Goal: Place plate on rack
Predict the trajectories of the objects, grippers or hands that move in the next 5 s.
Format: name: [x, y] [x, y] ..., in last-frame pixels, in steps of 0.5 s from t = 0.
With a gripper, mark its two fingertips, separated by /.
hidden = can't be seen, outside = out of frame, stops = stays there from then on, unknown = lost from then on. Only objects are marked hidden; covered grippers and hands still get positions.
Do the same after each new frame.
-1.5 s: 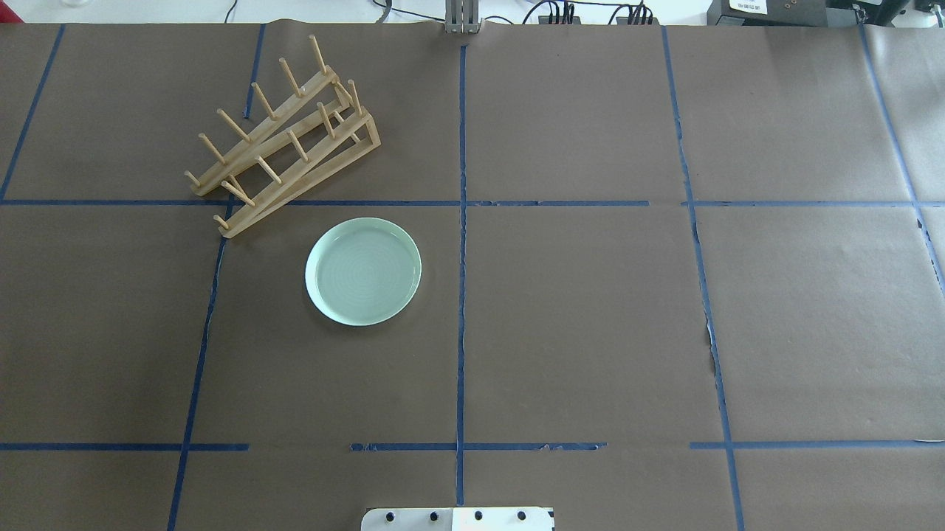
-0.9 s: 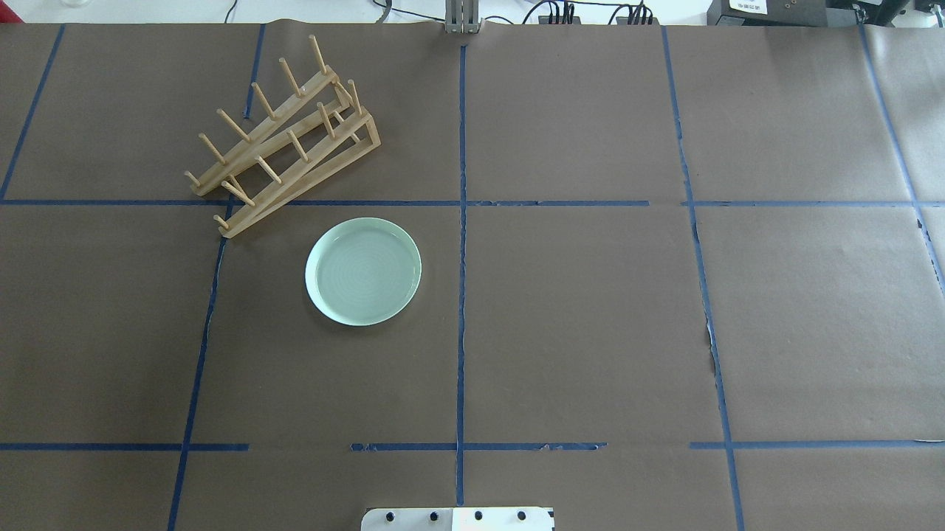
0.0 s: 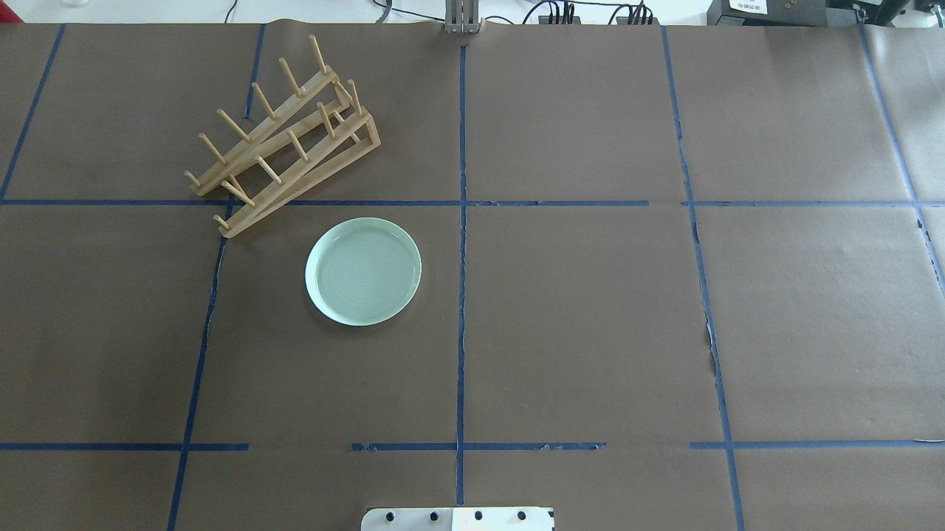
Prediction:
pale green plate: [363, 271] [363, 271] [363, 271] [363, 271] [363, 271] [363, 271] [363, 271] [363, 271] [362, 259] [362, 221] [364, 157]
robot's left gripper: outside outside [163, 210]/[219, 193] [325, 252]/[380, 234] [378, 251]/[428, 235] [388, 248]/[434, 236] [393, 257]/[433, 248] [403, 258]/[428, 252] [410, 249]/[413, 248] [416, 196]/[418, 196] [401, 98]/[403, 97]

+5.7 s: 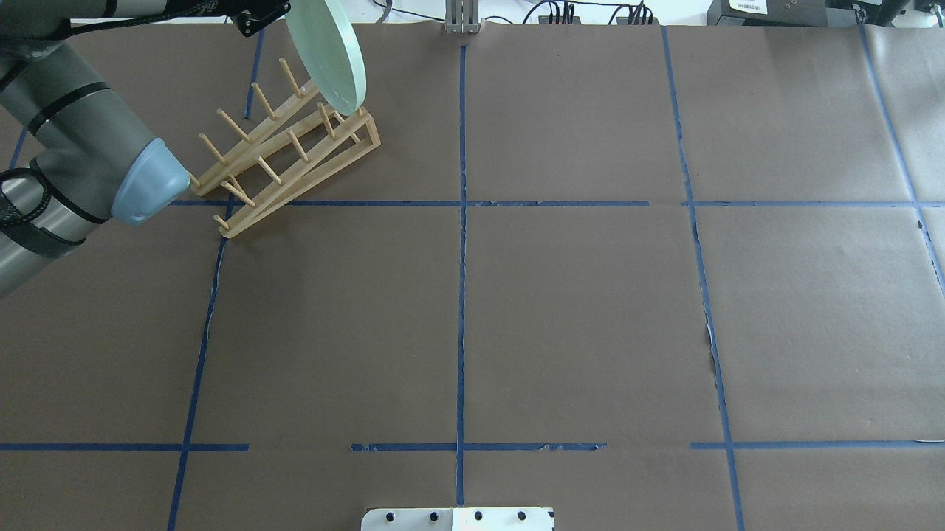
pale green plate: [325, 49] [309, 21] [302, 22] [298, 35] [307, 53] [315, 67] stops
robot's left gripper: outside outside outside outside [302, 7]/[303, 6] [308, 25]/[309, 22] [301, 36]/[313, 4] [218, 47]/[261, 12] [50, 46]/[113, 46] outside outside

